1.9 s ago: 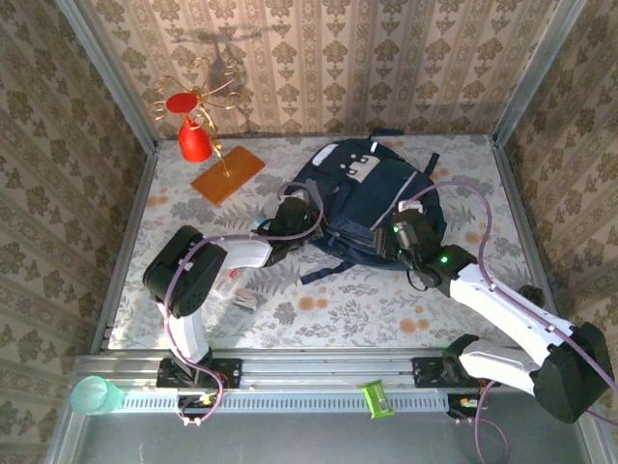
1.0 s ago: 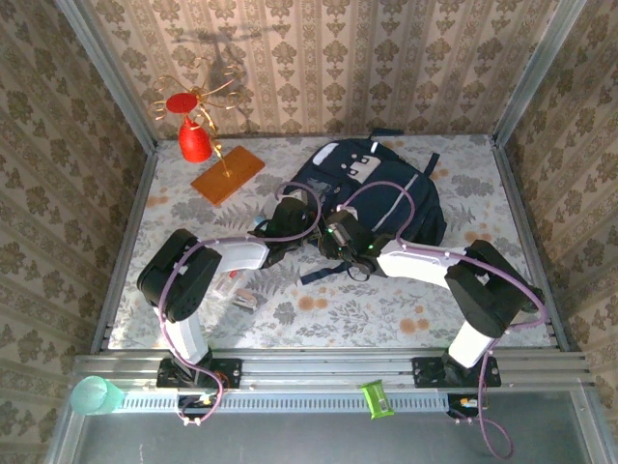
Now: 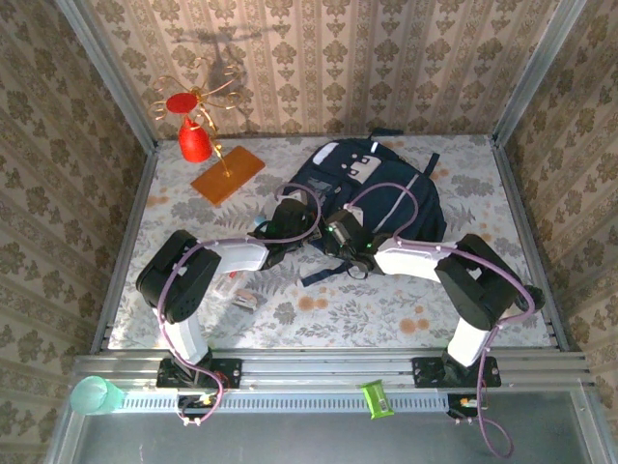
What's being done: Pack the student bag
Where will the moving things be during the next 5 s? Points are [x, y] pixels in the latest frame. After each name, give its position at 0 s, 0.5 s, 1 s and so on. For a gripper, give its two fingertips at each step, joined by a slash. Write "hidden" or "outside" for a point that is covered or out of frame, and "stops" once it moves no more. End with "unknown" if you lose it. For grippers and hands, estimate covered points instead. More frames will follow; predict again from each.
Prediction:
navy blue backpack: [370, 198] [369, 199] [367, 200] [359, 202] [354, 204] [351, 205] stops
robot's left gripper: [327, 215]/[327, 215] [327, 216]/[327, 216] [322, 215]/[322, 215] [307, 207]/[307, 207] [296, 199]/[311, 208] [331, 218]/[336, 239] [343, 226]/[344, 238] [344, 232]/[344, 232] stops
robot's right gripper: [333, 238]/[335, 238] [339, 243]/[340, 243] [354, 252]/[355, 252] [360, 258]/[360, 258] [356, 256]/[357, 256] [353, 249]/[353, 249] [352, 250]/[352, 250] [349, 250]/[350, 250] [345, 249]/[348, 249] [342, 247]/[348, 248] [346, 246]/[354, 246]

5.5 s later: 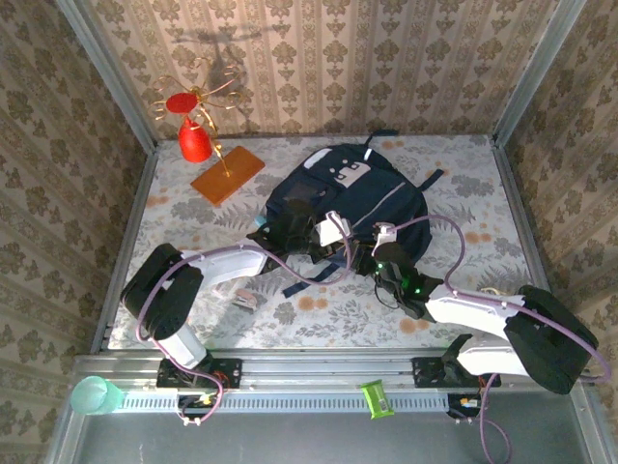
robot's right gripper: [349, 245]/[358, 246] [351, 243]/[357, 243] [359, 248]/[360, 248] [377, 257]/[378, 257] [350, 253]/[360, 251] [348, 245]/[355, 245] [357, 244]/[358, 244] [381, 250]/[382, 250] [365, 260]/[374, 258] [351, 252]/[362, 251] [351, 239]/[357, 239]

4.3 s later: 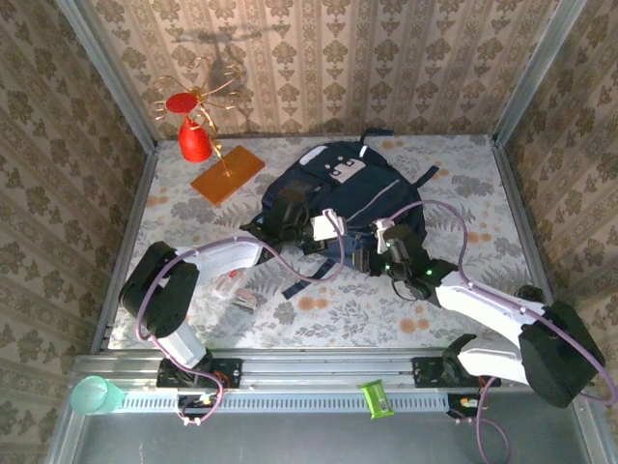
navy blue backpack: [345, 205] [345, 205] [345, 204] [345, 204] [337, 198] [335, 197] [335, 197] [335, 197] [335, 199] stops
robot's left gripper: [343, 225]/[343, 225] [343, 225]/[343, 225] [344, 224]/[344, 224] [346, 224]/[346, 224] [332, 216]/[332, 216] [334, 217]/[334, 217] [334, 217]/[334, 217] [334, 217]/[334, 217] [336, 219]/[336, 219] [332, 211]/[335, 233] [365, 217]/[365, 237]
robot's right gripper: [354, 255]/[365, 253] [349, 245]/[359, 245] [355, 238]/[357, 239] [373, 242]/[375, 243] [388, 247]/[389, 247] [357, 246]/[367, 246] [351, 240]/[362, 241] [359, 237]/[360, 237] [383, 236]/[384, 236] [380, 233]/[381, 233] [371, 239]/[372, 239]

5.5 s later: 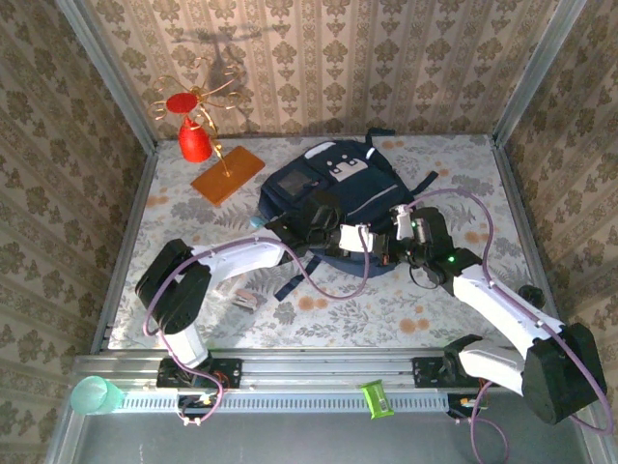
robot's left gripper: [369, 229]/[369, 230] [358, 231]/[358, 232] [335, 216]/[337, 236] [361, 222]/[362, 237] [352, 229]/[352, 231] [335, 226]/[335, 228] [349, 225]/[350, 246] [362, 226]/[362, 229] [347, 229]/[347, 230] [341, 231]/[341, 232] [327, 228]/[327, 229]
robot's right gripper: [374, 242]/[374, 242] [389, 240]/[390, 240] [374, 241]/[374, 241] [368, 243]/[369, 243] [377, 245]/[377, 245] [393, 235]/[393, 235] [384, 236]/[385, 236] [380, 239]/[381, 239] [389, 234]/[390, 234] [403, 228]/[403, 228] [432, 235]/[433, 235]

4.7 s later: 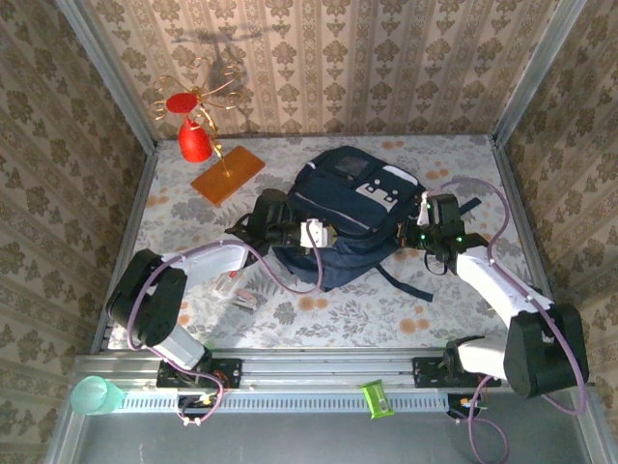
navy blue backpack: [346, 215] [342, 213] [344, 209] [346, 205] [349, 201] stops
robot's left gripper: [338, 230]/[338, 231] [326, 227]/[326, 228] [330, 232]/[330, 233] [332, 234]/[332, 235] [330, 219]/[330, 227] [324, 213]/[324, 222] [315, 203]/[319, 216] [282, 191]/[300, 203] [321, 214]/[339, 218] [328, 213]/[354, 219] [323, 214]/[347, 222]
robot's right gripper: [404, 229]/[405, 230] [425, 236]/[426, 236] [403, 210]/[421, 217] [396, 188]/[406, 193] [414, 210]/[415, 210] [406, 208]/[419, 217] [410, 234]/[411, 235] [382, 249]/[393, 254] [389, 219]/[406, 224] [383, 216]/[398, 223] [381, 216]/[396, 223]

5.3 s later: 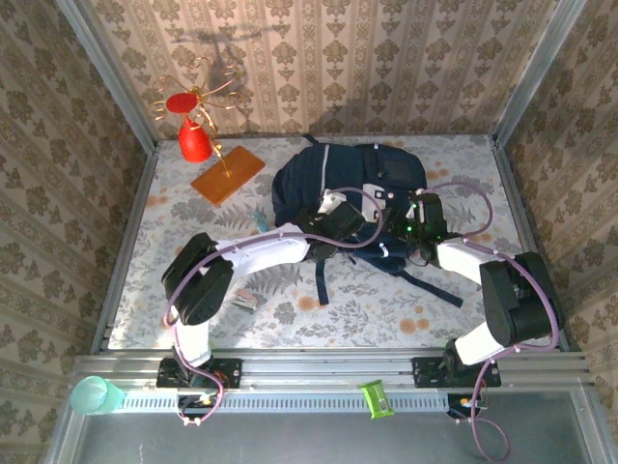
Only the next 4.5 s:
robot's left gripper: [314, 211]/[333, 218] [298, 213]/[318, 217] [320, 214]/[347, 221] [317, 213]/[332, 217] [320, 218]/[326, 219] [321, 218]/[321, 218] [335, 226]/[336, 226] [334, 232]/[334, 232] [328, 233]/[328, 233] [346, 238]/[346, 238]
robot's right gripper: [382, 216]/[396, 223] [382, 217]/[396, 224] [382, 217]/[396, 224] [381, 217]/[396, 224] [381, 217]/[396, 224] [382, 216]/[397, 224] [374, 235]/[391, 241] [391, 248]/[404, 256] [409, 238]/[421, 247] [379, 251]/[397, 262]

